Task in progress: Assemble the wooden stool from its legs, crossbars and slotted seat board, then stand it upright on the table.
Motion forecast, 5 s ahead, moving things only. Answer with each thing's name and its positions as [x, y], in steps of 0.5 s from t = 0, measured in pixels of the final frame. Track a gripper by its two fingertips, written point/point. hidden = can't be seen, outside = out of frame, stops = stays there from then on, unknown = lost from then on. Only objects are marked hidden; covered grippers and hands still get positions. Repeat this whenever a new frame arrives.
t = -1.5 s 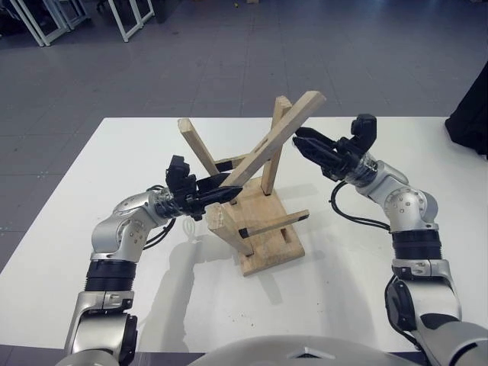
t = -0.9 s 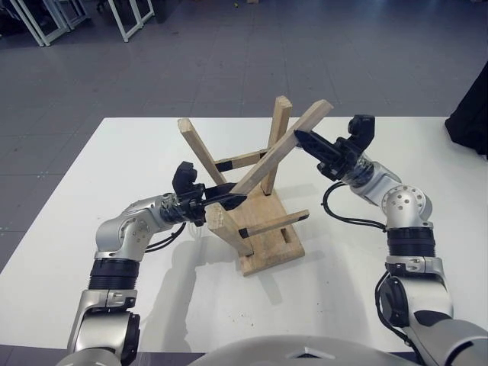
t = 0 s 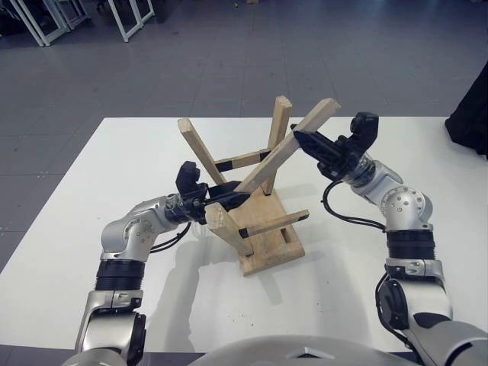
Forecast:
wooden stool leg: [283, 151] [297, 171] [311, 191] [322, 206] [320, 208] [314, 213] [309, 217] [307, 216] [304, 215] stops
left gripper: [242, 181]/[251, 194] [236, 193]/[243, 206] [230, 205]/[235, 217] [227, 216]/[230, 227] [234, 223]/[236, 234] [235, 226]/[238, 236] [233, 225]/[237, 234] [223, 219]/[238, 225] [223, 219]/[239, 227] stops
right gripper: [293, 132]/[291, 125] [305, 160]/[301, 148] [316, 188]/[311, 171] [326, 210]/[319, 189] [324, 212]/[315, 191] [317, 219]/[308, 197] [310, 225]/[302, 203] [306, 224]/[299, 202] [305, 216]/[297, 193] [318, 180]/[313, 150] [332, 145]/[329, 106]

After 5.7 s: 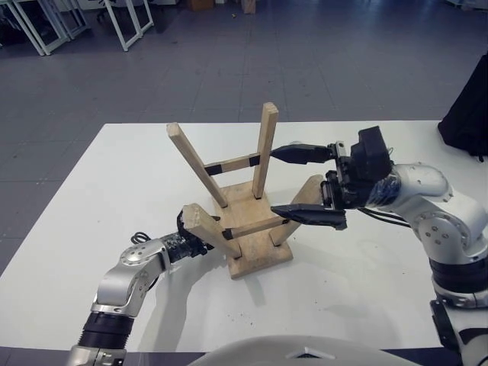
wooden stool leg: [298, 211] [297, 210] [296, 209] [296, 208] [298, 205] [298, 204] [298, 200] [297, 199] [297, 199] [295, 198] [294, 197]
left gripper: [220, 217]/[233, 232] [227, 189]/[244, 210] [233, 161]/[254, 189] [240, 143]/[264, 176] [248, 142]/[271, 174] [215, 137]/[238, 171] [206, 164]/[226, 197] [227, 184]/[245, 215] [240, 184]/[256, 215] [239, 181]/[255, 212] [238, 178]/[254, 209]
right gripper: [270, 208]/[269, 153] [267, 201]/[269, 147] [264, 194]/[270, 140] [268, 185]/[274, 137] [281, 173]/[285, 140] [286, 170]/[292, 142] [284, 173]/[291, 142] [281, 179]/[288, 145] [291, 185]/[293, 146] [282, 192]/[282, 151] [274, 199]/[271, 156]

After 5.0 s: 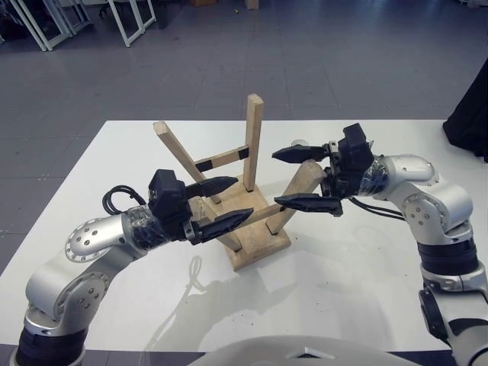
wooden stool: [240, 194] [243, 191] [245, 191] [249, 187] [254, 181] [257, 171] [256, 170] [256, 170] [263, 177] [271, 187] [272, 201]
wooden stool leg: [294, 197] [297, 197] [300, 196] [306, 187] [310, 175] [309, 151] [307, 149] [307, 149] [310, 155] [314, 162] [309, 183]
left gripper: [238, 178]/[254, 209] [241, 173]/[257, 203] [247, 180]/[262, 213] [239, 180]/[256, 210] [233, 179]/[252, 207] [233, 186]/[250, 213] [201, 208]/[216, 229] [201, 203]/[213, 223] [222, 206]/[235, 232] [245, 212]/[259, 246] [260, 203]/[278, 242]
right gripper: [274, 199]/[271, 156] [278, 194]/[278, 154] [287, 180]/[294, 146] [294, 179]/[309, 150] [300, 173]/[323, 147] [303, 151]/[326, 121] [308, 200]/[323, 170] [283, 225]/[296, 200] [290, 227]/[299, 208] [306, 224]/[310, 212] [315, 222]/[318, 213]

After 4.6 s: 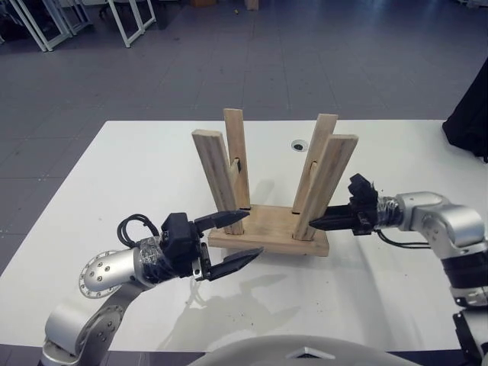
wooden stool: [272, 188] [272, 204] [274, 194] [284, 196] [282, 195] [276, 192] [271, 189] [277, 189] [280, 175] [278, 152] [277, 129]
wooden stool leg: [315, 164] [307, 188] [306, 192] hidden hidden [312, 206] [310, 205] hidden hidden hidden [322, 156]
left gripper: [250, 213]/[264, 249] [263, 201]/[282, 241] [264, 198]/[283, 239] [262, 197]/[281, 236] [227, 199]/[243, 230] [201, 205]/[218, 228] [199, 206]/[212, 227] [202, 192]/[214, 216] [200, 175]/[216, 199] [198, 158]/[220, 180] [195, 142]/[223, 160]
right gripper: [309, 223]/[313, 213] [316, 222]/[319, 213] [309, 226]/[313, 220] [315, 194]/[318, 200] [340, 227]/[342, 212] [317, 246]/[323, 226] [296, 250]/[307, 235] [311, 244]/[320, 232] [326, 213]/[333, 208] [337, 166]/[340, 171] [347, 118]/[348, 134]

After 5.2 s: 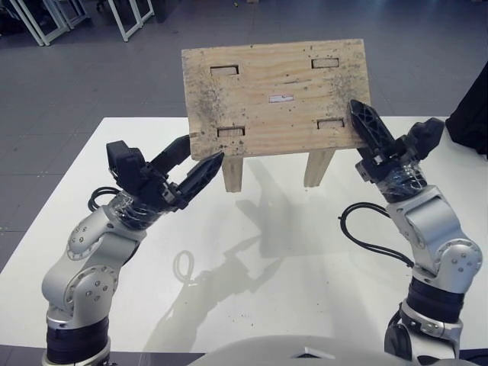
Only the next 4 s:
wooden stool: [276, 120] [279, 129] [281, 139] [284, 148] [280, 145] [276, 143] [273, 141] [272, 140] [281, 133]
wooden stool leg: [322, 156] [323, 164] [324, 172] [325, 179] [320, 178] [316, 176] [312, 174] [311, 172] [322, 158]
left gripper: [194, 135]/[224, 153] [202, 136]/[229, 148] [209, 137]/[234, 144] [216, 138]/[239, 140] [210, 139]/[234, 140] [205, 140]/[228, 141] [197, 141]/[217, 143] [180, 146]/[182, 153] [164, 146]/[185, 146]
right gripper: [351, 99]/[352, 120] [348, 104]/[348, 123] [346, 109]/[345, 126] [343, 114]/[342, 129] [330, 116]/[330, 131] [316, 117]/[318, 134] [306, 119]/[309, 136] [309, 117]/[313, 135] [329, 88]/[331, 116]

